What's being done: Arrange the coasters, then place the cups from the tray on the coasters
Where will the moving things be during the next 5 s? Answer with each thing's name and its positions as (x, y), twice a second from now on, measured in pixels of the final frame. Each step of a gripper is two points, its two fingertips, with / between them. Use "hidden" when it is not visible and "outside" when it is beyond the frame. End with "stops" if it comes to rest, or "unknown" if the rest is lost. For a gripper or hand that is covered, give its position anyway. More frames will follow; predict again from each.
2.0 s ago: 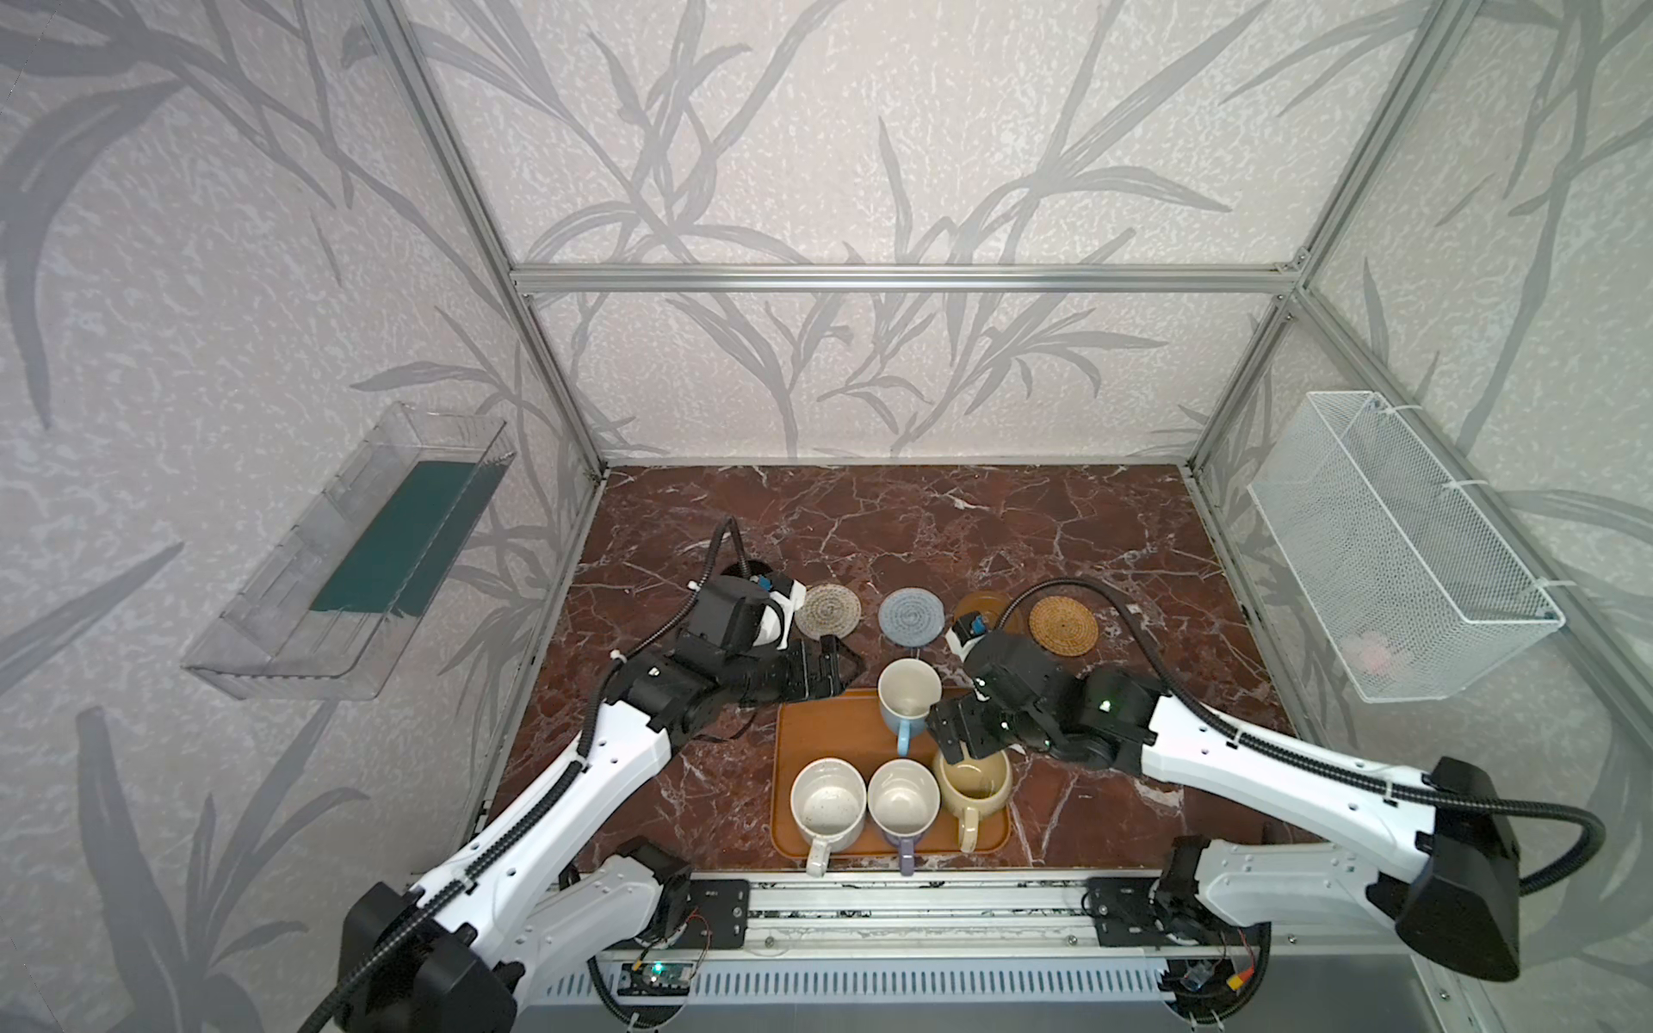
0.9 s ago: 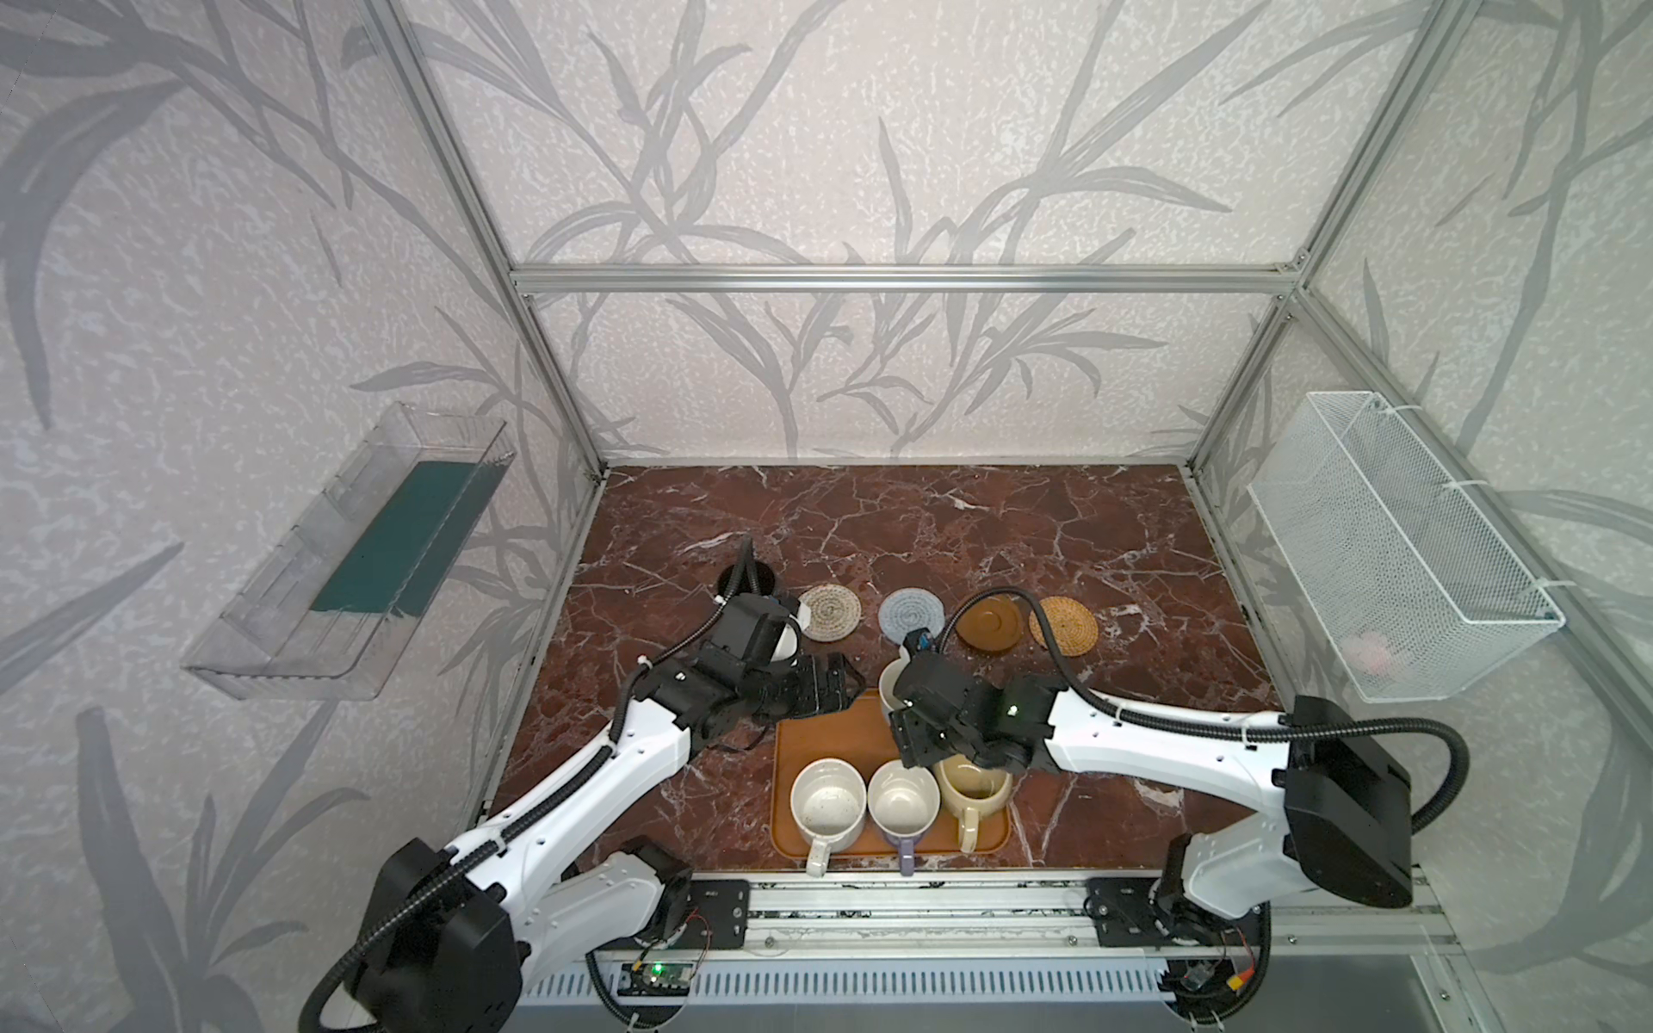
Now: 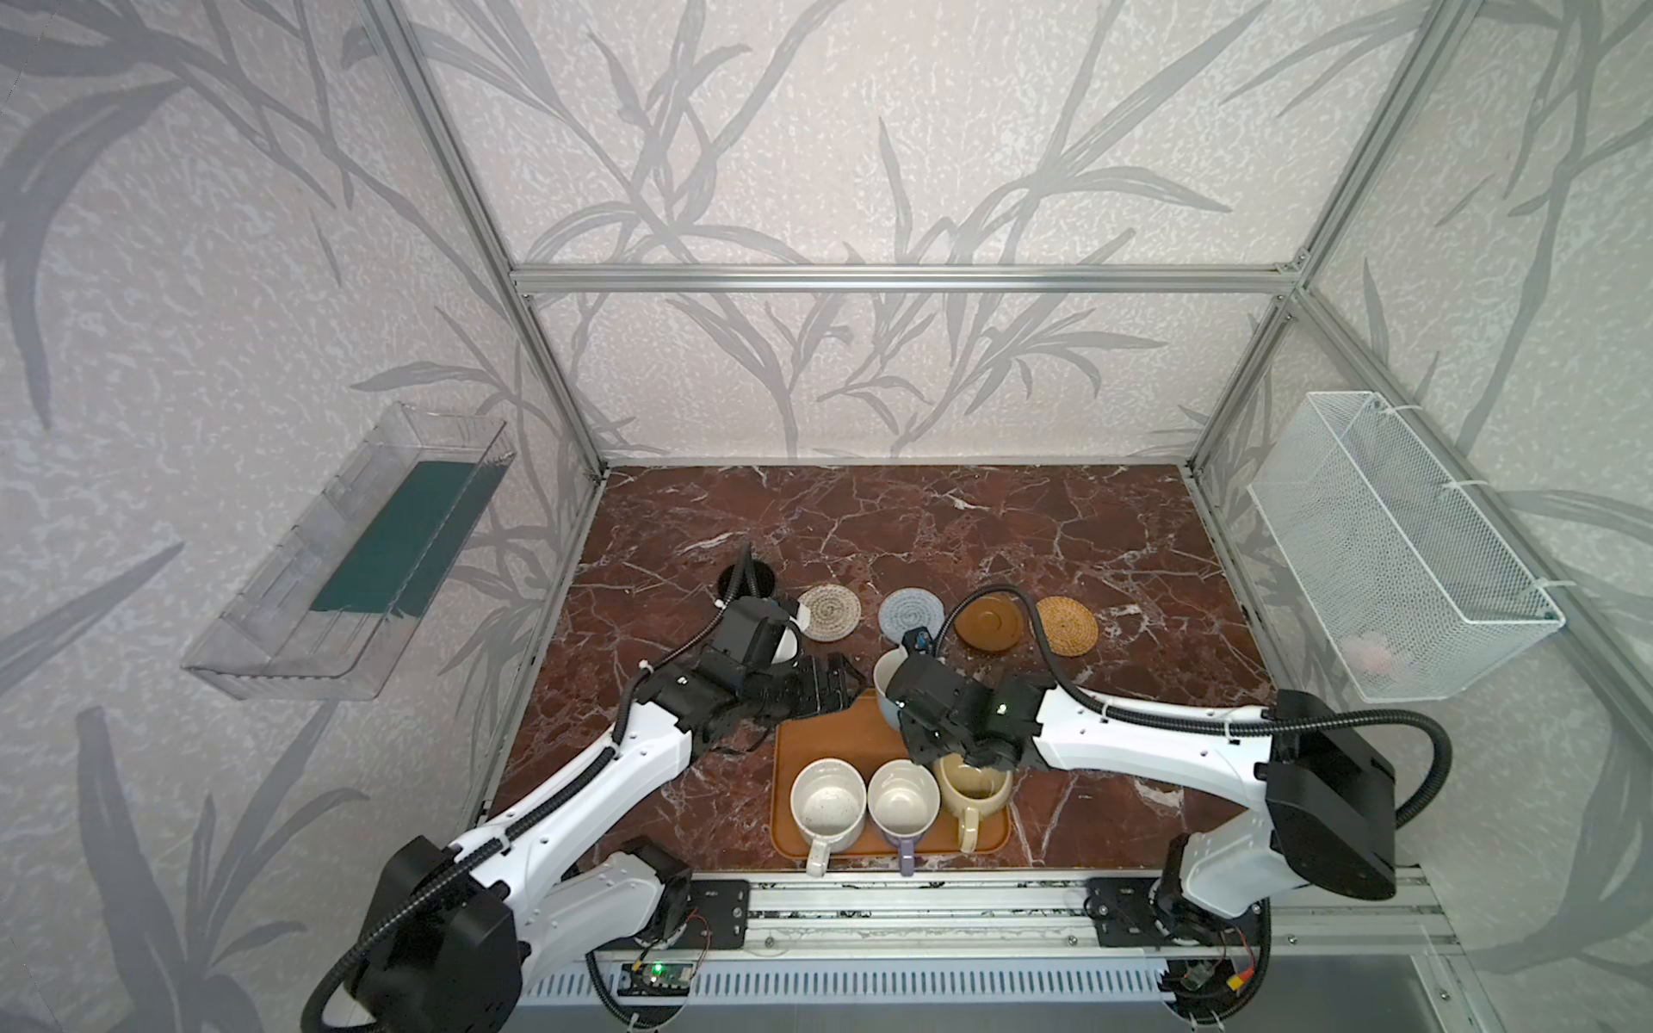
light blue mug: (901, 690) (901, 687) (899, 687) (897, 663) (865, 615) (847, 594) (847, 584) (834, 581) (831, 584) stops
robot's left gripper: (814, 698)/(866, 684) (815, 696)/(867, 682) (819, 687)/(869, 672) (810, 665)/(857, 647) (771, 627)/(825, 603) (733, 616)/(788, 589) (729, 636)/(779, 605) (720, 647)/(770, 614) stops
robot's right gripper: (908, 722)/(929, 715) (910, 720)/(920, 717) (909, 720)/(919, 716) (909, 701)/(919, 697) (874, 646)/(885, 642) (855, 627)/(865, 623) (849, 609)/(859, 606) (833, 606)/(843, 603) (829, 614)/(838, 611) stops

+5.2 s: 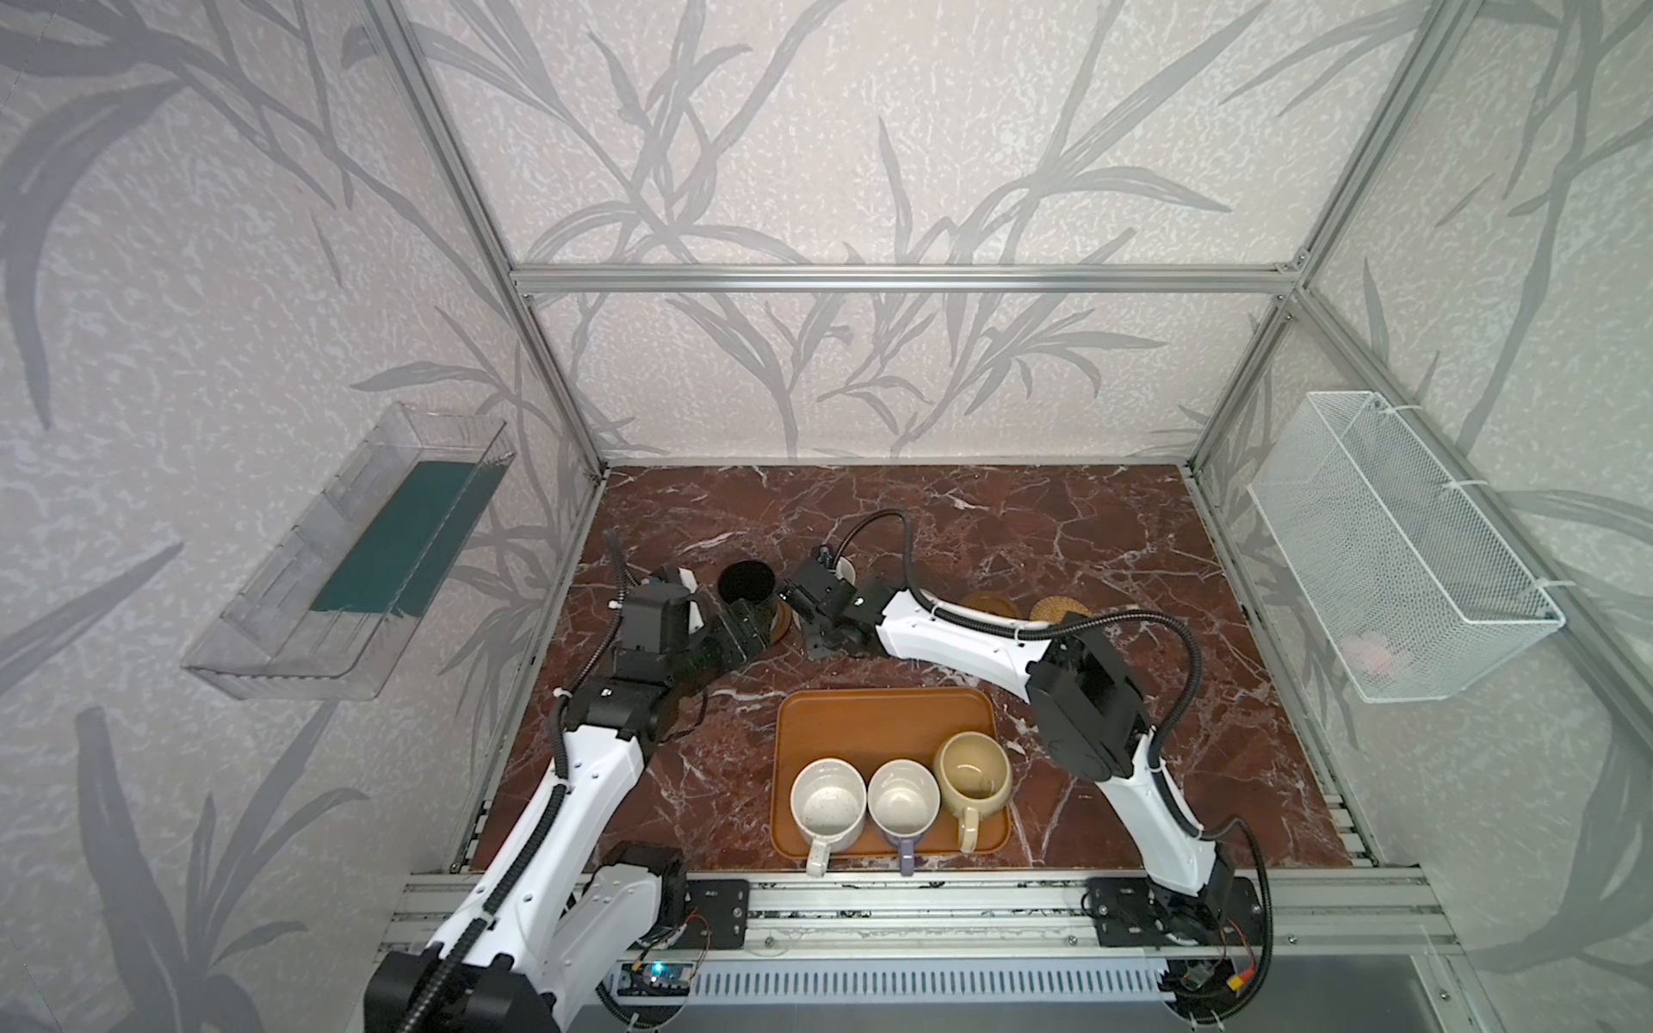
white mug: (826, 806) (826, 806) (826, 806) (826, 806) (826, 806) (826, 803) (826, 795) (824, 782) (819, 772) stops
robot's left gripper: (720, 647)/(768, 616) (726, 650)/(772, 618) (747, 664)/(794, 633) (769, 711)/(834, 700) (780, 756)/(852, 758) (788, 792)/(861, 806) (791, 804)/(858, 826) (787, 806)/(843, 823) (787, 809)/(820, 819) (794, 808)/(812, 814) (797, 807)/(809, 810)
robot's right gripper: (819, 629)/(842, 624) (829, 630)/(853, 624) (837, 642)/(897, 620) (890, 672)/(953, 648) (899, 690)/(958, 663) (899, 694)/(957, 667) (897, 694)/(956, 669) (894, 700)/(953, 675) (887, 701)/(946, 676) stops

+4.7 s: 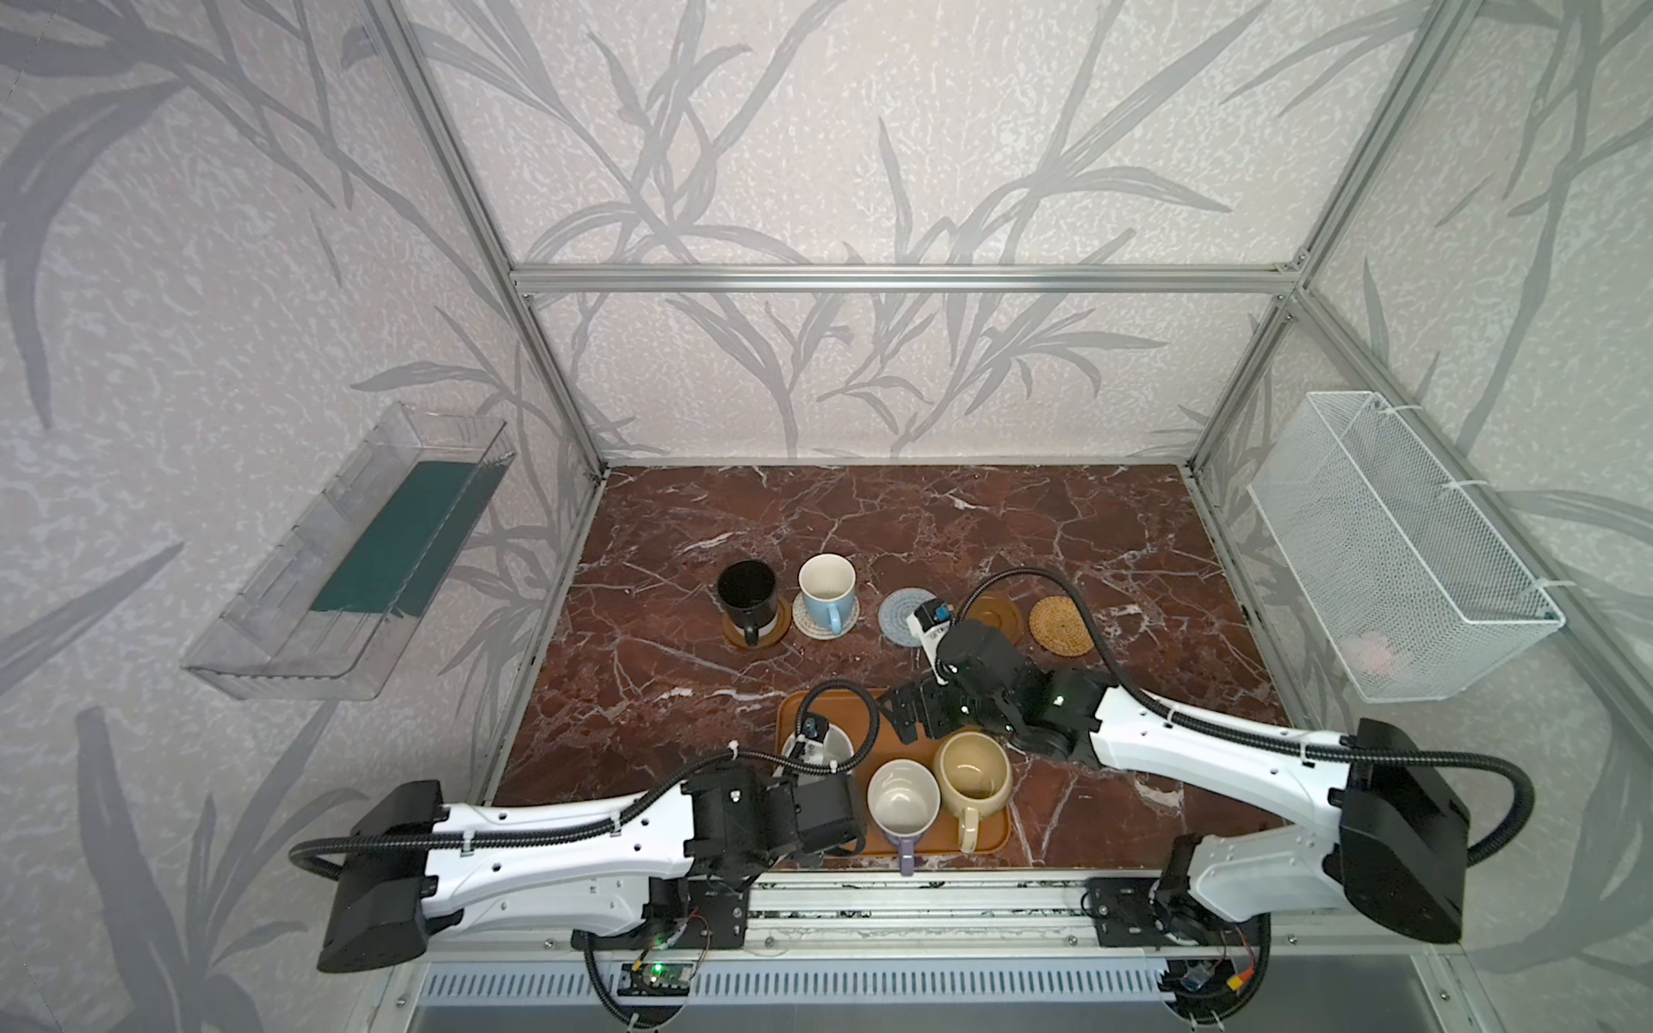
white mug: (819, 767) (816, 759) (824, 727) (837, 679) (873, 633) (909, 607) (914, 597) hidden hidden hidden hidden
robot's left gripper: (798, 807)/(809, 811) (795, 803)/(807, 807) (800, 777)/(813, 781) (820, 724)/(833, 726) (861, 670)/(873, 673) (878, 631)/(890, 633) (896, 621)/(907, 622) stops
robot's right gripper: (879, 703)/(936, 678) (879, 697)/(935, 672) (890, 690)/(946, 664) (908, 680)/(965, 653) (941, 667)/(999, 644) (965, 662)/(1024, 646) (978, 661)/(1035, 653) stops

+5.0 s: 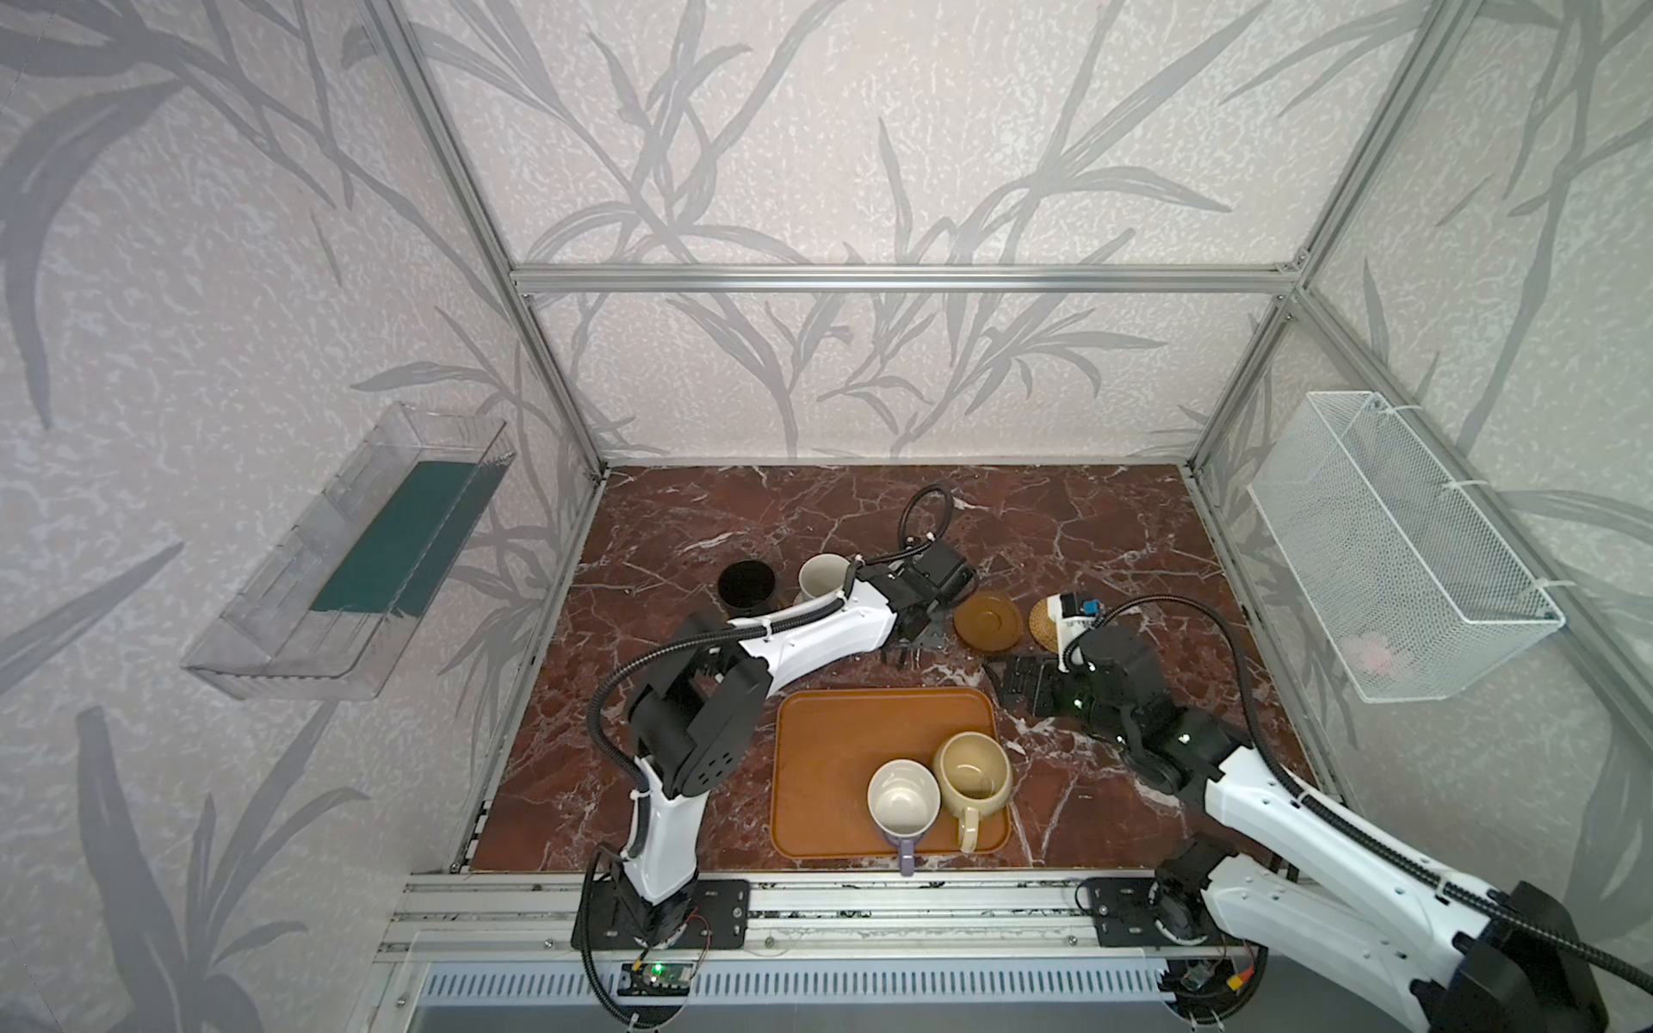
lavender mug: (901, 806) (901, 806) (901, 806) (901, 806) (901, 806) (901, 806) (901, 806) (898, 802) (890, 788) (877, 768) (864, 755)
robot's left gripper: (901, 623)/(916, 624) (895, 620)/(930, 621) (886, 608)/(946, 607) (877, 620)/(944, 619) (843, 663)/(909, 667) (815, 708)/(878, 709) (806, 723)/(867, 718) (795, 726)/(855, 718) (791, 725)/(850, 715) (783, 726)/(841, 713) (772, 725)/(826, 707)
robot's right gripper: (986, 660)/(1041, 661) (985, 660)/(1040, 662) (984, 662)/(1038, 663) (978, 667)/(1032, 662) (943, 727)/(999, 700) (934, 797)/(979, 764) (921, 843)/(955, 815) (902, 857)/(932, 832) (895, 839)/(923, 820) (881, 806)/(909, 789) (874, 799)/(897, 785)

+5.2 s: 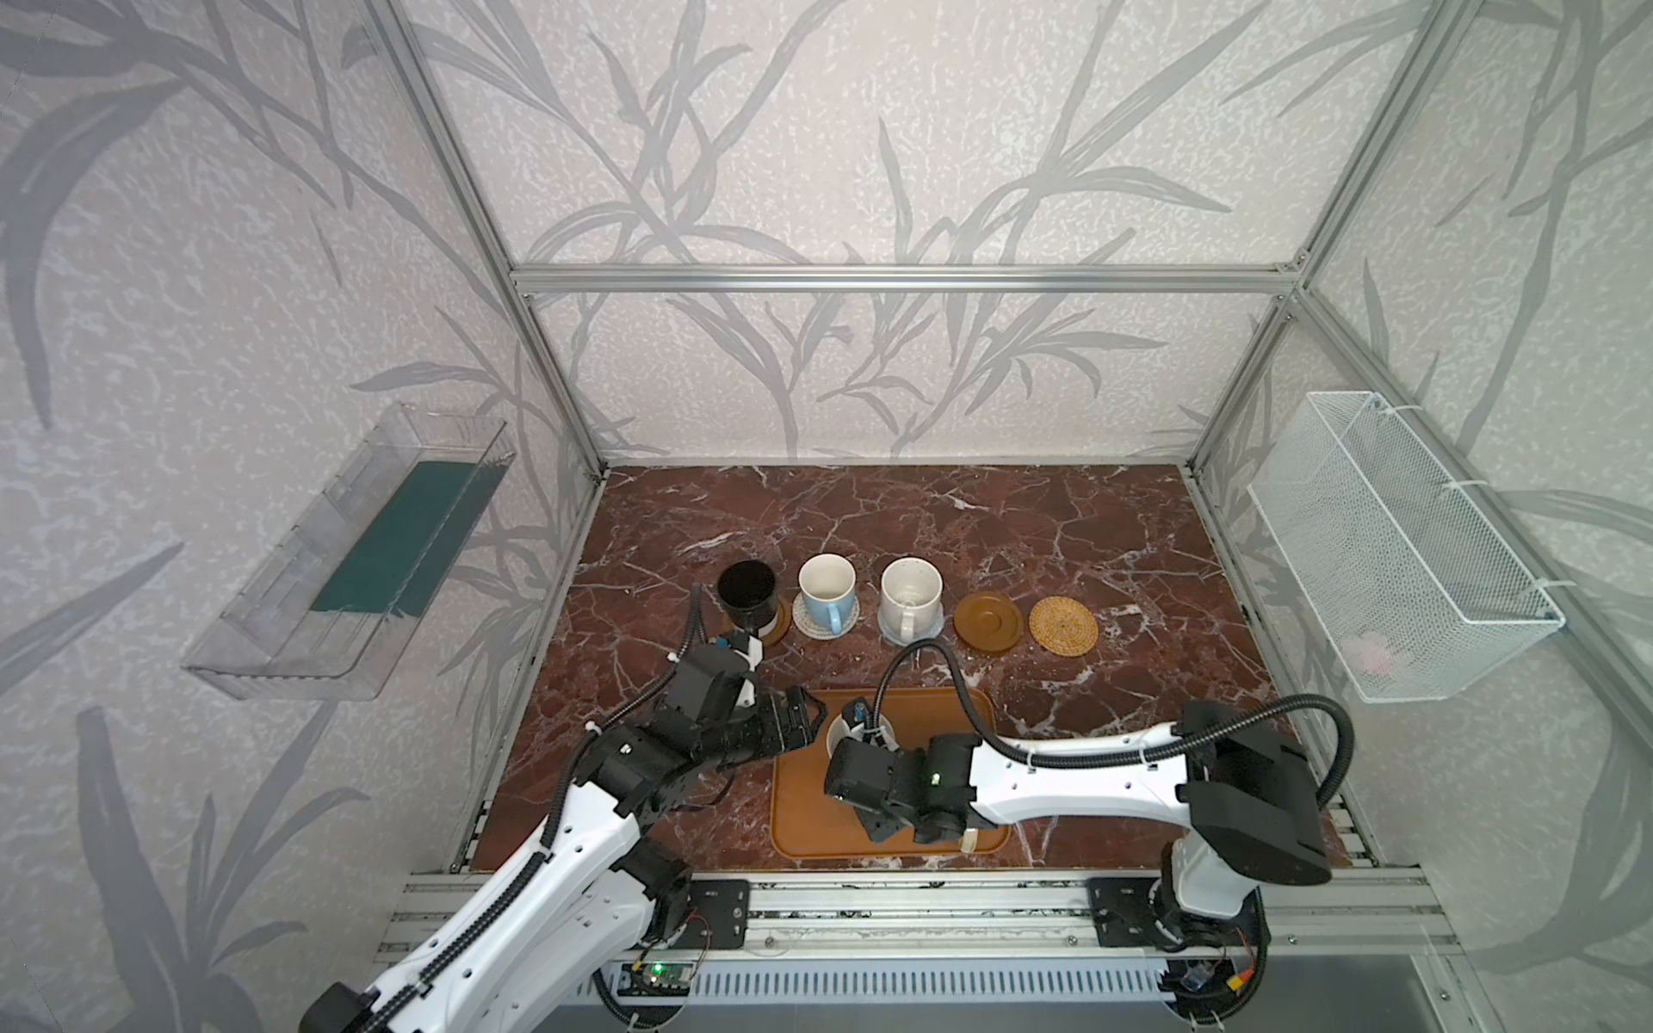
lavender mug: (860, 752) (855, 744) (850, 737) (848, 729) (858, 714) (896, 679) (948, 651) (987, 634) (1009, 621) (1011, 611) (1004, 602)
robot's left gripper: (771, 729)/(825, 710) (770, 728)/(822, 709) (771, 726)/(822, 708) (768, 719)/(822, 698) (776, 691)/(826, 672) (798, 663)/(845, 647) (843, 653)/(896, 645) (867, 635)/(924, 627) (888, 621)/(946, 611) (900, 611)/(959, 601) (895, 602)/(955, 593)
robot's right gripper: (866, 796)/(889, 782) (865, 789)/(876, 782) (863, 788)/(874, 781) (862, 775)/(873, 768) (864, 760)/(875, 753) (906, 725)/(917, 719) (955, 698)/(967, 694) (992, 684)/(1003, 681) (1014, 662)/(1025, 661) (1007, 645)/(1018, 645) (998, 633)/(1009, 633)

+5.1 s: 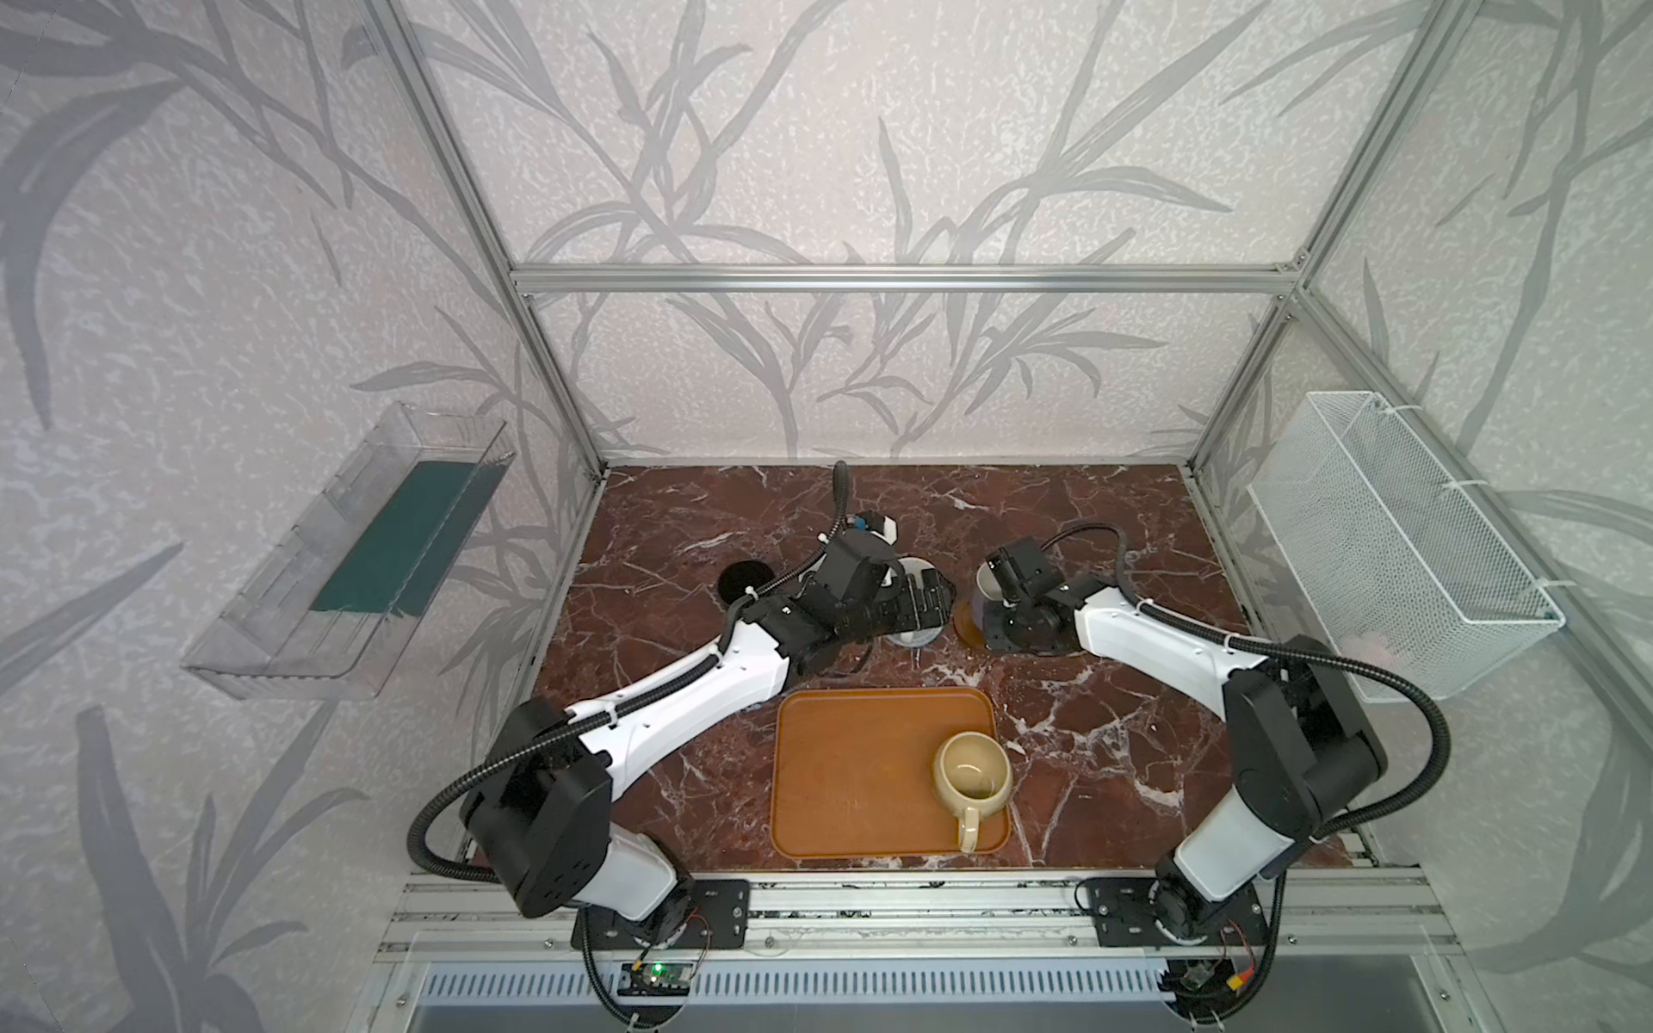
robot's left gripper: (895, 600)/(955, 591) (899, 599)/(957, 589) (899, 600)/(957, 589) (899, 603)/(957, 592) (899, 605)/(956, 594) (894, 608)/(951, 597) (879, 609)/(936, 602) (877, 625)/(933, 622) (861, 665)/(916, 665) (854, 693)/(909, 690) (853, 713)/(906, 706)
robot's right gripper: (997, 633)/(1008, 633) (993, 635)/(1004, 635) (988, 638)/(998, 638) (986, 638)/(997, 639) (979, 642)/(997, 643) (970, 634)/(1012, 637) (993, 631)/(1060, 633) (1001, 661)/(1066, 659) (1001, 722)/(1065, 710) (972, 786)/(1035, 756) (964, 828)/(1028, 794)

